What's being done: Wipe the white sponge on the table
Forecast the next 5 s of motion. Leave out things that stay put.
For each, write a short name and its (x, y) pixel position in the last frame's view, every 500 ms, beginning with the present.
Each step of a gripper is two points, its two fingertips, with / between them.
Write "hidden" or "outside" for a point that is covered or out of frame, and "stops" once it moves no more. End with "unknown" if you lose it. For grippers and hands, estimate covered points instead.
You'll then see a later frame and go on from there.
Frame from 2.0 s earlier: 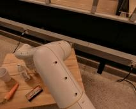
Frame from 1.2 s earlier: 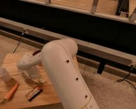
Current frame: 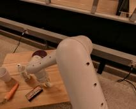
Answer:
white sponge: (48, 84) (53, 85) (59, 85) (64, 80) (66, 72) hidden hidden hidden hidden (41, 79) (44, 80)
purple bowl: (39, 56) (39, 56) (39, 56) (39, 56) (39, 56) (39, 56) (39, 56) (35, 56) hidden (34, 56) (34, 56)
robot's right gripper: (47, 86)/(48, 85) (51, 86)/(52, 86) (56, 85)/(57, 85) (64, 80)/(64, 80) (65, 72)/(66, 72) (60, 66)/(60, 66) (49, 64)/(50, 64) (41, 69)/(41, 69) (39, 74)/(40, 73) (39, 84)/(39, 83) (43, 89)/(44, 89)

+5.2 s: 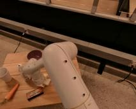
white sponge: (47, 81) (57, 81) (65, 77) hidden hidden hidden hidden hidden (42, 79) (47, 81) (54, 78)
robot's right gripper: (47, 90)/(47, 89) (58, 88)/(59, 87) (65, 78)/(66, 78) (67, 68)/(68, 67) (60, 66)/(61, 66) (53, 65)/(53, 65) (44, 69)/(45, 69) (40, 77)/(41, 76) (42, 84)/(43, 83) (46, 89)/(46, 88) (51, 89)/(52, 88)

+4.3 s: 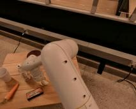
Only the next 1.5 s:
white sponge: (44, 83) (51, 80) (58, 76) (65, 73)
robot's right gripper: (44, 87)/(44, 86) (49, 89)/(50, 89) (57, 84)/(57, 84) (64, 74)/(64, 73)

